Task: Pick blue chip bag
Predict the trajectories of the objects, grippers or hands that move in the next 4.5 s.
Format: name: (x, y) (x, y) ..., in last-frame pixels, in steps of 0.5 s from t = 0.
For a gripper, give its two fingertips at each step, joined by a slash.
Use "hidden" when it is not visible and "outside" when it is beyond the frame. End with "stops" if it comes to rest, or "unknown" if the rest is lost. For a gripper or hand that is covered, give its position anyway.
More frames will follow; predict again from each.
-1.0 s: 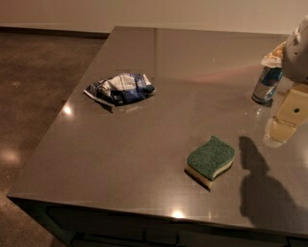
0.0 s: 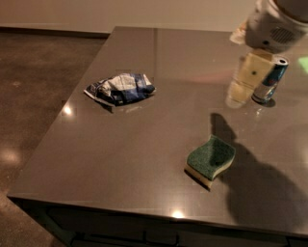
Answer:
blue and white chip bag: (120, 90) (120, 90) (120, 90) (120, 90) (120, 90) (120, 90) (120, 89) (121, 86) (125, 82) (128, 74)
robot gripper: (233, 105)/(232, 90) (197, 90)/(197, 75) (168, 89)/(169, 73) (151, 92)/(152, 75) (142, 97)/(143, 79) (135, 102)/(134, 83) (131, 100)/(132, 86) (131, 95)/(132, 86) (134, 84)/(135, 80) (137, 75)/(138, 71)

